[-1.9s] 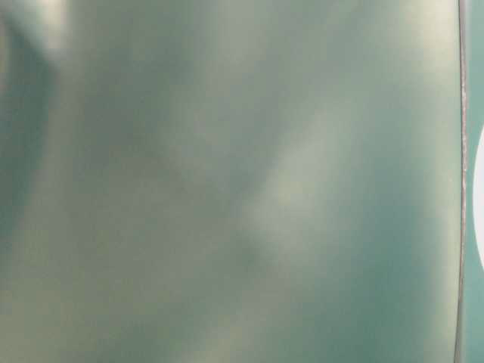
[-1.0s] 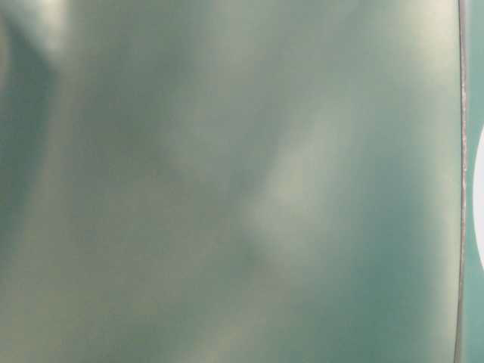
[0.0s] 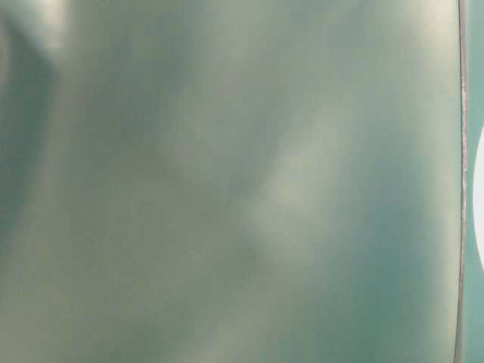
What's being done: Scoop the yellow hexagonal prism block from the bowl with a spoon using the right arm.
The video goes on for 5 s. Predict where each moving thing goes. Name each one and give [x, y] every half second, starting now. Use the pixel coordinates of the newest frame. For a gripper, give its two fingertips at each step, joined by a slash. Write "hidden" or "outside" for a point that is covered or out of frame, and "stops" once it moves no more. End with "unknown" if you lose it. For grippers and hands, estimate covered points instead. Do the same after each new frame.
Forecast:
red plastic spoon: hidden hidden [464, 68] [451, 87] [452, 104] [475, 98] [471, 92] [468, 92] [462, 113] [460, 131] [461, 146]
robot's right gripper: outside outside [416, 28]/[427, 34] [413, 63]/[422, 59] [434, 95]/[434, 86] [467, 95]/[462, 85] outside outside outside/[482, 146] [481, 180]/[473, 164] [464, 193]/[458, 177]

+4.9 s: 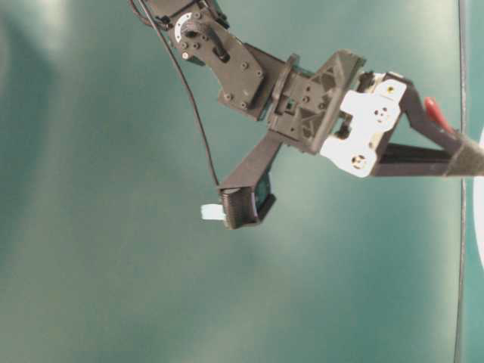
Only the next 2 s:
red plastic spoon: [458, 138] [470, 179] [404, 205] [313, 181] [275, 157]
yellow hexagonal block: hidden hidden [409, 263] [314, 238] [274, 216]
robot's right gripper: [473, 187]/[466, 171] [455, 195]/[451, 179] [378, 186]/[384, 173] [279, 155]/[299, 146] [241, 128]/[266, 123]

